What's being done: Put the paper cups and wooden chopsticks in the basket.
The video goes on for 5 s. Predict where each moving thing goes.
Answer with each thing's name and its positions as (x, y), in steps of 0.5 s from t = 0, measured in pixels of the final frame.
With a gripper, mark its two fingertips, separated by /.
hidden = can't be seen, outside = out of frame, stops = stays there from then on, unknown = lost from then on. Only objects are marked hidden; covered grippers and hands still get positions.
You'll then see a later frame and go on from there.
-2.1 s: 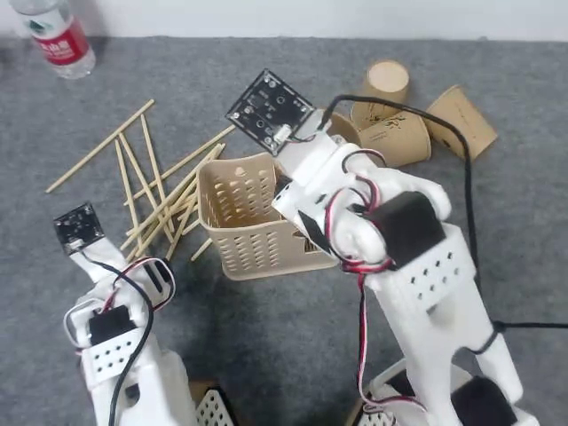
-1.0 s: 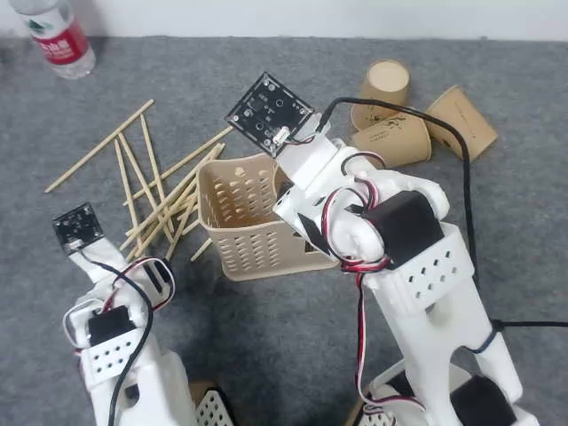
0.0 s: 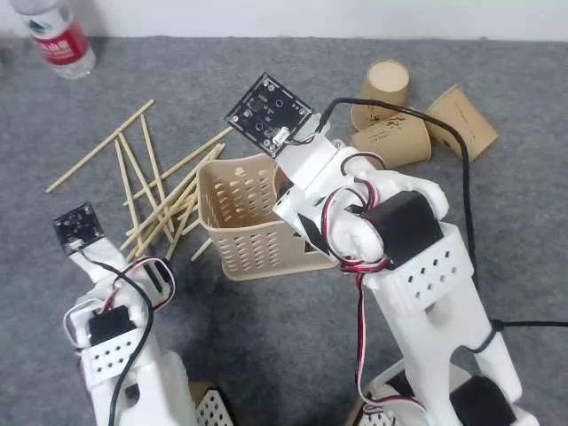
right gripper: (287, 192)/(306, 178) (287, 192)/(306, 178) (287, 192)/(306, 178) (287, 192)/(306, 178) (286, 192)/(306, 178) (290, 201)/(310, 187) (309, 235)/(329, 223) (327, 262)/(346, 251) (327, 262)/(346, 252) (327, 263)/(346, 252) (336, 258)/(356, 248)

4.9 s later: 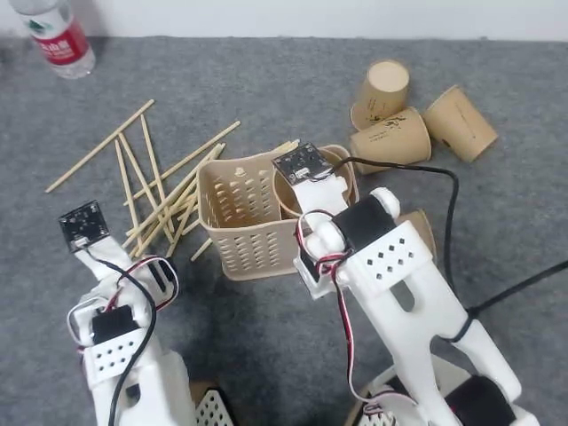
brown paper cup: (393, 246) hidden (393, 246) (393, 246) (393, 246) (393, 246) (393, 246) (393, 246) (387, 245) (408, 212) (468, 216)
right gripper: (328, 263)/(347, 252) (357, 246)/(378, 239) (362, 244)/(383, 237) (370, 243)/(391, 236) (390, 239)/(412, 232) (410, 235)/(432, 229) (421, 236)/(442, 231) (418, 245)/(439, 240) (398, 248)/(417, 242) (401, 236)/(409, 232) (441, 229)/(448, 225)

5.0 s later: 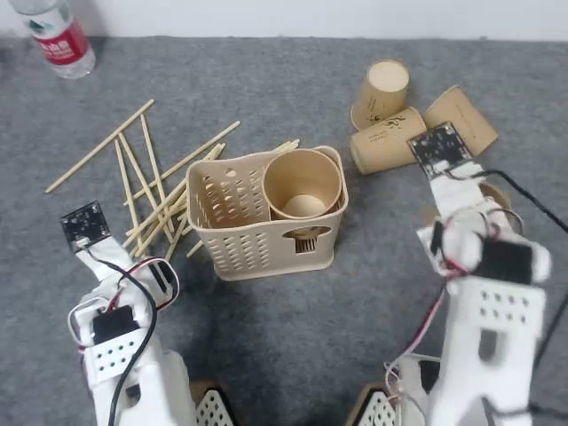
brown paper cup: (468, 216) (469, 235) (471, 254) (470, 266) (467, 258) (469, 256) (469, 255) (470, 255) (468, 254) (467, 252) (470, 240)
right gripper: (441, 229)/(448, 225) (444, 245)/(451, 242) (447, 261)/(454, 258) (447, 274)/(453, 270) (440, 269)/(446, 265) (441, 265)/(447, 261) (441, 264)/(447, 260) (443, 264)/(449, 259) (440, 263)/(446, 259) (439, 260)/(445, 256) (441, 248)/(448, 245)

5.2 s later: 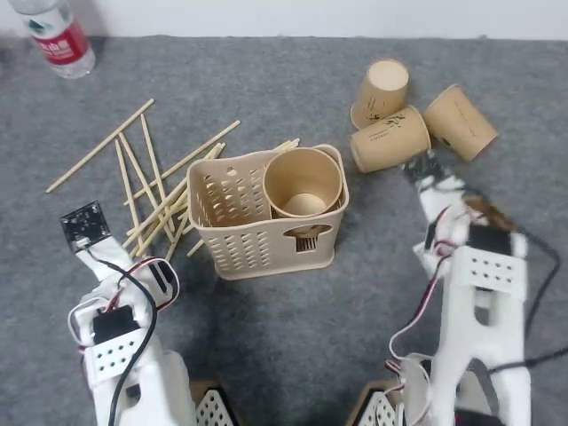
beige plastic basket: (267, 213) (267, 213) (267, 213) (267, 213) (267, 213) (267, 213) (267, 213) (267, 213) (267, 213) (256, 214) (254, 215)
brown paper cup: (303, 189) (303, 189) (303, 189) (303, 189) (303, 189) (303, 189) (303, 189) (303, 189) (303, 189) (291, 190) (288, 191)
brown paper cup: (472, 233) (461, 206) (423, 189) (378, 174) (343, 162) (328, 160) (316, 164) (308, 173) (304, 180) (291, 184) (288, 185)
right gripper: (443, 241)/(449, 238) (414, 225)/(422, 218) (378, 211)/(386, 204) (340, 197)/(348, 191) (313, 186)/(320, 180) (316, 183)/(328, 174) (341, 187)/(365, 169) (389, 164)/(417, 146) (362, 185)/(389, 168) (382, 177)/(408, 160) (370, 205)/(427, 166)

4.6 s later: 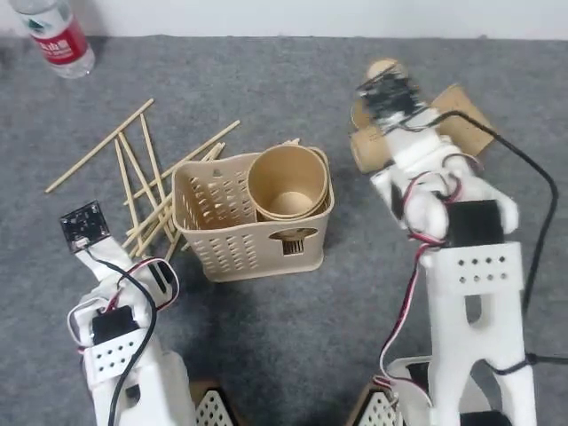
brown paper cup: (392, 141) (392, 141) (392, 141) (392, 141) (392, 141) (387, 141) (365, 138) (358, 135) (355, 134) (359, 126) (390, 120)
right gripper: (389, 173)/(415, 156) (366, 213)/(430, 169) (421, 200)/(484, 165) (427, 161)/(477, 145) (415, 145)/(453, 135) (401, 146)/(433, 133) (384, 147)/(413, 132) (376, 145)/(402, 131) (365, 148)/(384, 135) (373, 141)/(380, 135) (406, 137)/(413, 131)

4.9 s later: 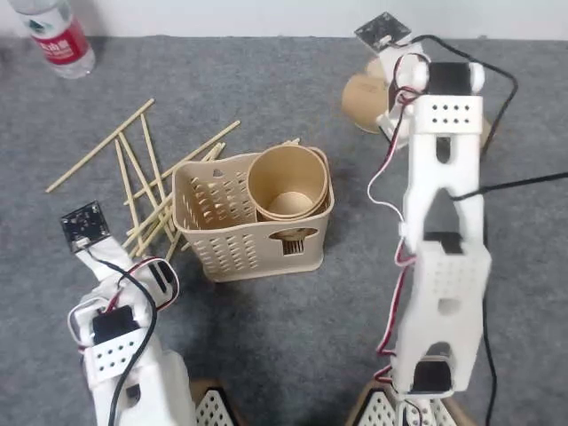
brown paper cup: (382, 108) (425, 166) (454, 221) (479, 275) (435, 280) (431, 267) (433, 264) (421, 269) (387, 293) (381, 297) (374, 301)
right gripper: (397, 125)/(404, 120) (441, 184)/(447, 178) (471, 238)/(474, 231) (497, 289)/(497, 281) (458, 285)/(459, 277) (450, 279)/(464, 253) (454, 273)/(472, 253) (444, 281)/(460, 260) (423, 310)/(427, 287) (417, 316)/(417, 297) (406, 318)/(406, 305)

